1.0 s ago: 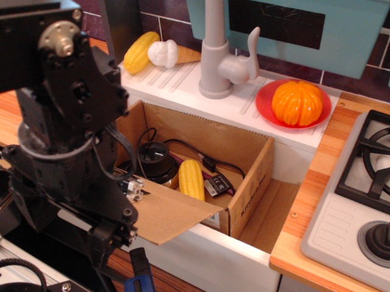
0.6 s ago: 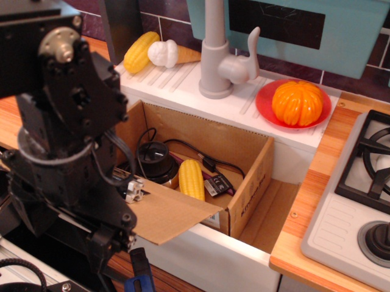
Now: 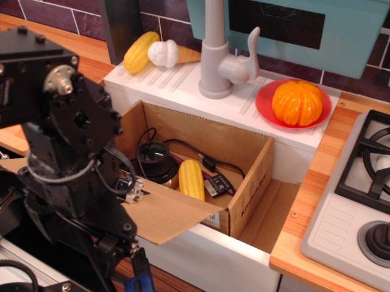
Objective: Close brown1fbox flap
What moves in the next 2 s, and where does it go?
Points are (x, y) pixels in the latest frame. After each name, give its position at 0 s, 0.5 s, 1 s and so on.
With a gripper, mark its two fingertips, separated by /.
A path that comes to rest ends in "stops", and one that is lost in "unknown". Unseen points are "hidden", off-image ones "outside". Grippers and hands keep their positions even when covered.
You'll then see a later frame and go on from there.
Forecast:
brown cardboard box flap: (116, 191) (117, 173) (141, 139) (177, 142) (177, 158)
black robot gripper: (50, 242)/(105, 277) (66, 206)/(118, 237) (113, 141)/(160, 170) (163, 131)/(203, 154) (185, 151)/(221, 170)

